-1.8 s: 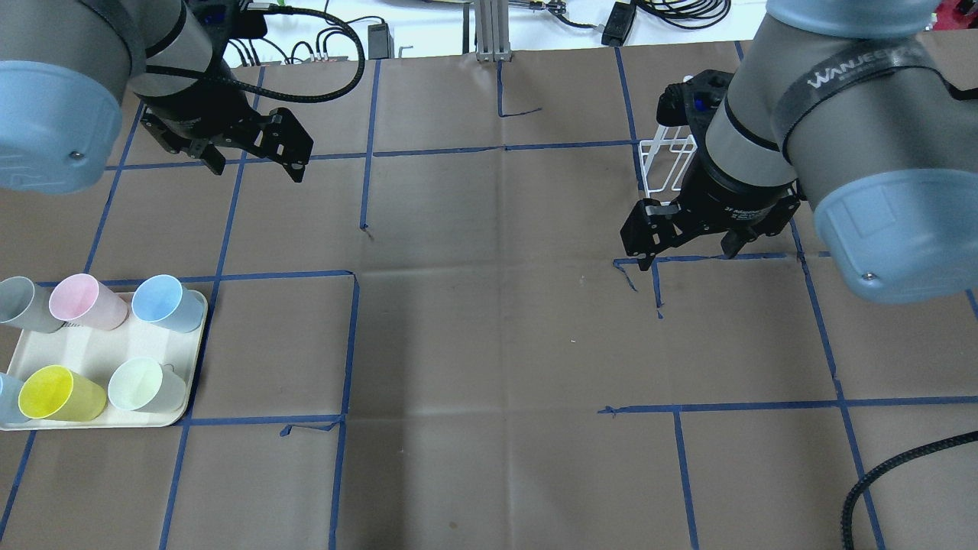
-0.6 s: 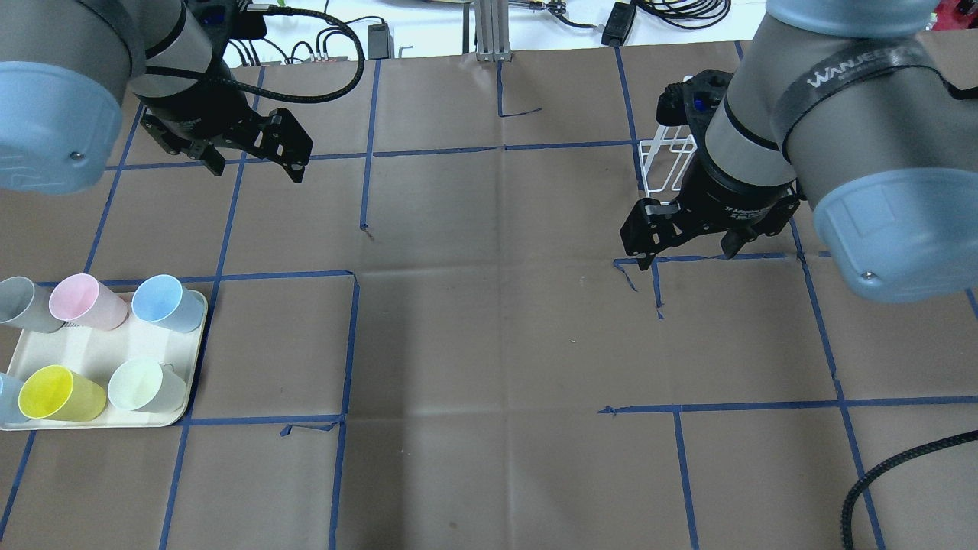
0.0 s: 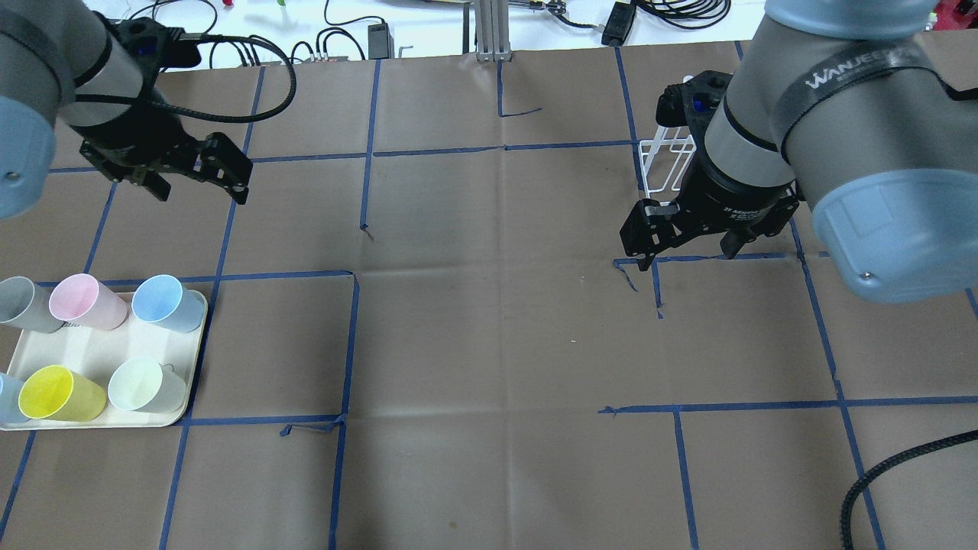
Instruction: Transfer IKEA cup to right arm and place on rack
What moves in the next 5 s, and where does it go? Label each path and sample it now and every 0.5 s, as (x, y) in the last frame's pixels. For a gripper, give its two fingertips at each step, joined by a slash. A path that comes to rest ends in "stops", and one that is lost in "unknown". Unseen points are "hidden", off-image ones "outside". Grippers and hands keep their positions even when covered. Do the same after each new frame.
light blue cup: (168, 304) (168, 304) (168, 304) (168, 304) (168, 304) (168, 304) (168, 304) (167, 305) (164, 307) (158, 306) (132, 255)
robot's left gripper: (173, 196)/(244, 199) (105, 244)/(174, 243) (78, 270)/(143, 269) (112, 263)/(171, 262) (150, 262)/(204, 263) (162, 282)/(216, 282) (158, 299)/(212, 298) (159, 302)/(212, 299) (164, 303)/(205, 301) (176, 300)/(178, 300) (147, 273)/(149, 272)

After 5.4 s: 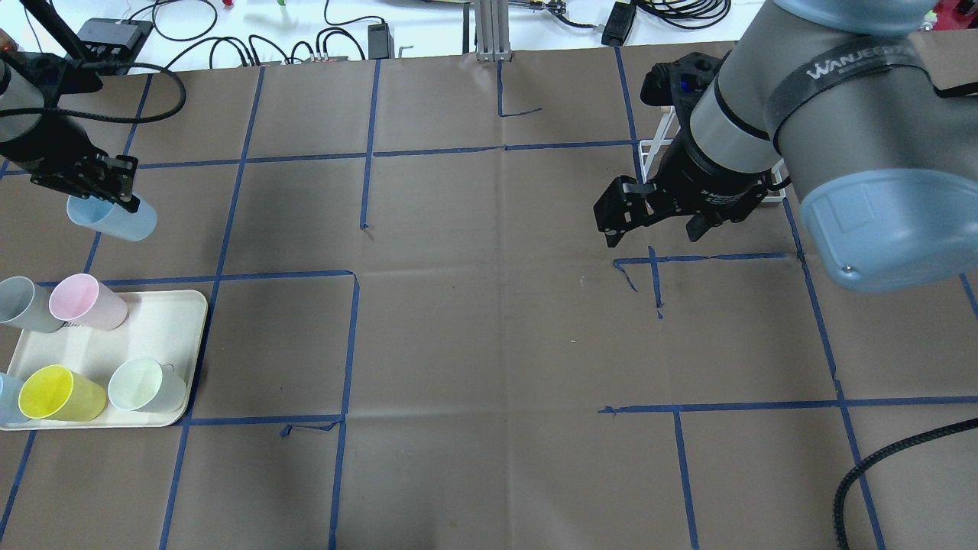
light blue cup: (112, 214) (146, 159) (214, 95) (270, 87) (323, 86) (366, 95) (394, 111) (413, 119) stops
robot's left gripper: (133, 212)/(135, 212) (172, 143)/(174, 143) (228, 93)/(229, 93) (285, 90)/(286, 91) (337, 91)/(339, 92) (377, 121)/(378, 122) (405, 137)/(406, 138) (420, 142)/(421, 144) stops
robot's right gripper: (614, 243)/(688, 238) (557, 183)/(626, 198) (519, 147)/(576, 175) (506, 87)/(541, 133) (489, 90)/(512, 143) (454, 114)/(468, 174) (456, 109)/(464, 173) (466, 105)/(467, 167) (458, 85)/(458, 147) (437, 76)/(438, 137) (427, 78)/(429, 138)

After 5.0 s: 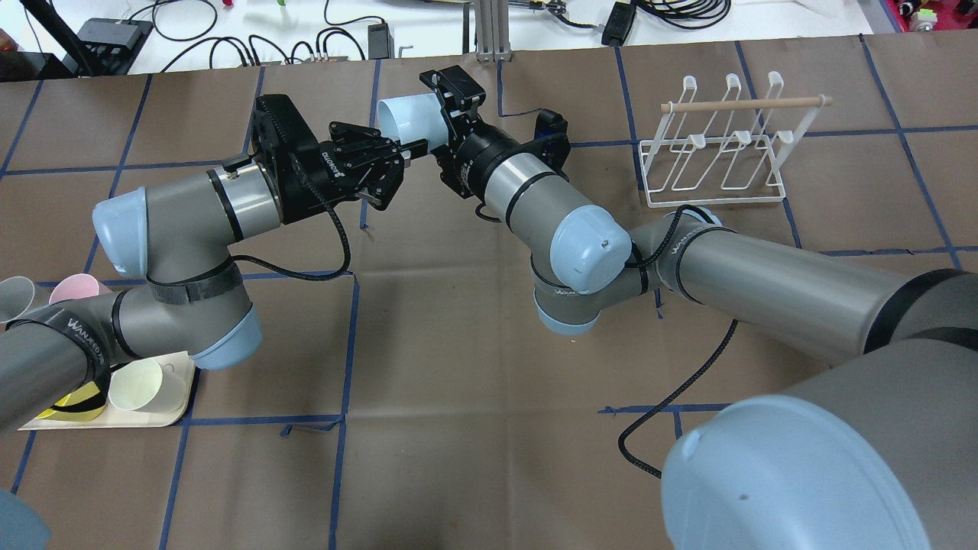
light blue cup: (419, 121) (419, 121) (418, 121) (417, 121) (418, 122) (429, 112) (487, 80) (575, 51) (667, 35) (716, 28) (714, 28)
robot's left gripper: (426, 143)/(427, 144) (426, 143)/(427, 144) (424, 140)/(426, 142) (416, 132)/(431, 149) (394, 118)/(425, 153) (317, 102)/(358, 136) (263, 106)/(310, 122) (223, 102)/(277, 101) (218, 130)/(282, 122) (217, 165)/(292, 156) (215, 186)/(291, 179)
robot's right gripper: (428, 77)/(429, 137) (421, 85)/(423, 137) (418, 87)/(420, 131) (417, 88)/(419, 128) (416, 86)/(418, 127) (431, 73)/(433, 114) (486, 34)/(501, 69) (553, 17)/(587, 32) (650, 14)/(692, 13) (696, 8)/(738, 5) (690, 19)/(730, 15)

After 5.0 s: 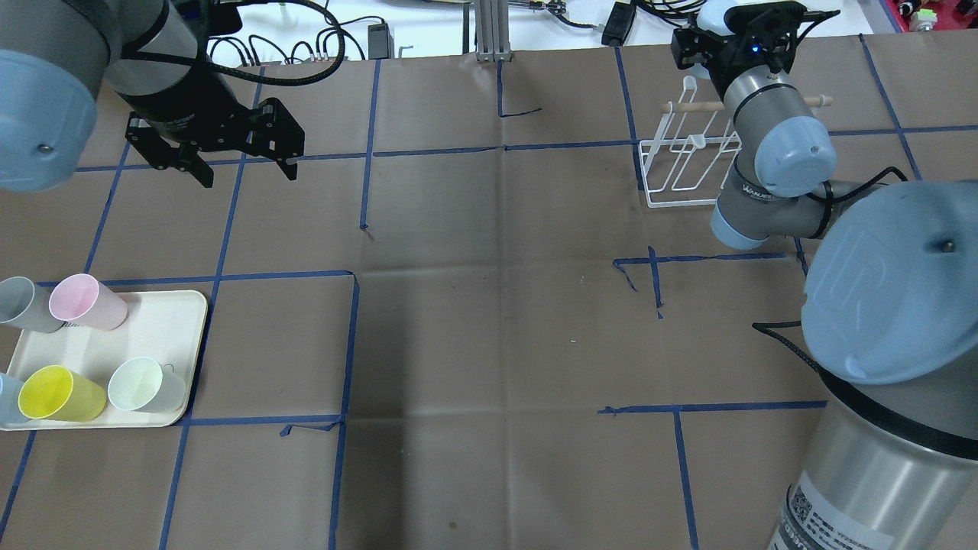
light blue cup: (715, 27) (701, 39) (687, 55) (677, 92) (683, 99) (683, 99) (683, 99) hidden (683, 99) stops
pale greenish-white cup: (147, 385) (147, 385) (147, 385) (147, 385) (147, 385) (147, 385) (147, 385) (144, 387) (138, 394) (114, 353) (95, 290)
robot's left gripper: (215, 183)/(291, 175) (181, 237)/(256, 229) (107, 309)/(180, 302) (41, 351)/(111, 348) (65, 371)/(131, 367) (108, 383)/(169, 379) (135, 393)/(191, 389) (138, 396)/(192, 393) (157, 396)/(170, 395) (134, 362)/(136, 362) (111, 288)/(113, 288)
robot's right gripper: (691, 18)/(731, 13) (672, 28)/(710, 23) (663, 48)/(700, 43) (662, 52)/(704, 48) (660, 45)/(716, 39) (646, 7)/outside outside outside outside/(569, 14) outside/(530, 56) (507, 10)/(524, 71)

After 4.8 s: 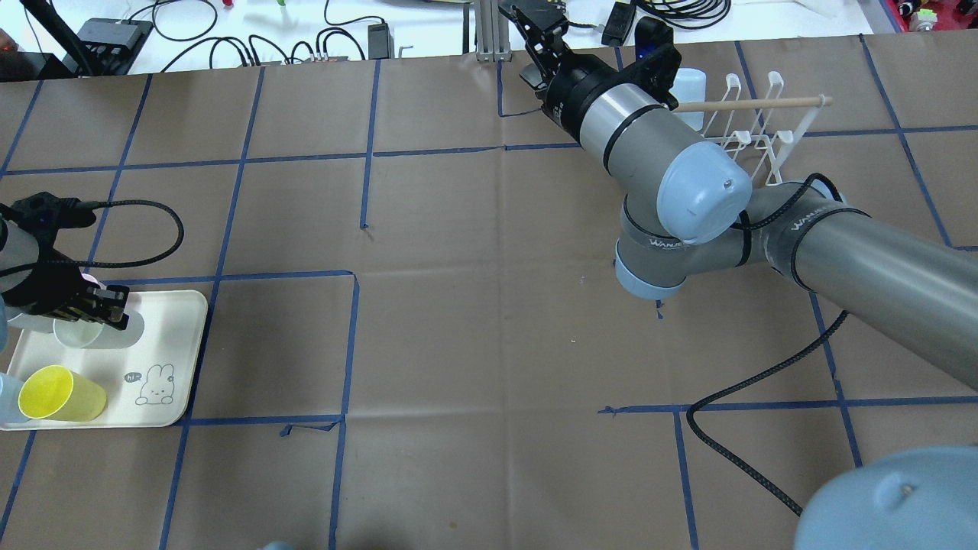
pale greenish-white cup: (98, 324) (90, 237) (124, 157) (195, 96) (253, 78) (310, 82) (392, 118) (426, 129) (423, 117) stops
robot's left gripper: (122, 324)/(124, 324) (98, 223)/(100, 223) (144, 150)/(146, 150) (206, 101)/(207, 101) (264, 83)/(265, 84) (335, 107)/(336, 109) (407, 146)/(408, 148) (433, 152)/(434, 153) (432, 140)/(433, 142) stops
robot's right gripper: (507, 5)/(524, 67) (508, 13)/(524, 74) (509, 21)/(524, 81) (499, 35)/(509, 95) (477, 60)/(476, 121) (476, 60)/(474, 122) (476, 62)/(474, 123) (476, 65)/(474, 126) (479, 82)/(477, 141) (475, 72)/(474, 132) (455, 57)/(455, 119)

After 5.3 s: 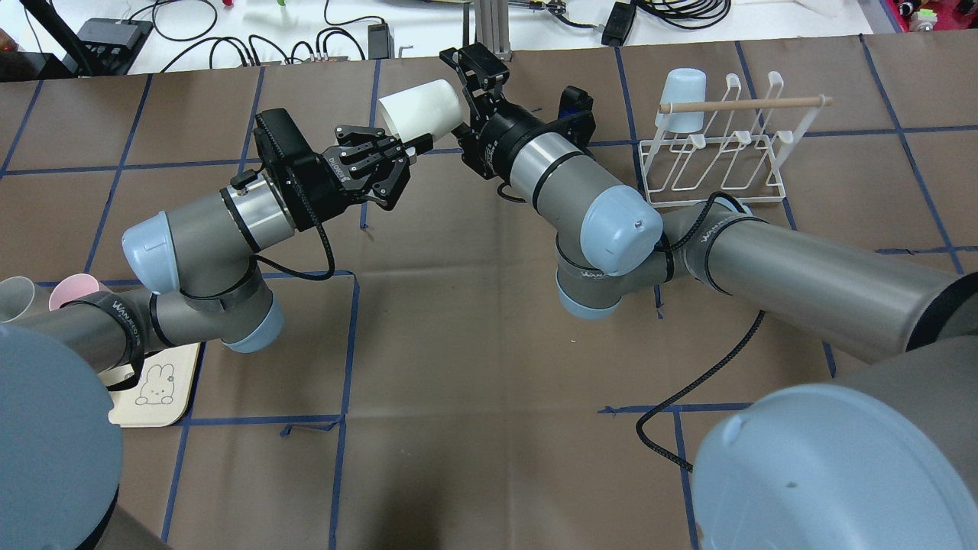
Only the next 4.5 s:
robot's left gripper: (431, 137)/(432, 138) (431, 137)/(432, 138) (432, 137)/(433, 139) (434, 137)/(435, 138) (434, 137)/(435, 138) (434, 137)/(435, 138) (433, 136)/(436, 139) (428, 131)/(439, 144) (400, 117)/(430, 150) (312, 106)/(347, 137)
robot's right gripper: (447, 55)/(449, 117) (436, 57)/(446, 117) (428, 64)/(440, 123) (424, 70)/(437, 129) stops

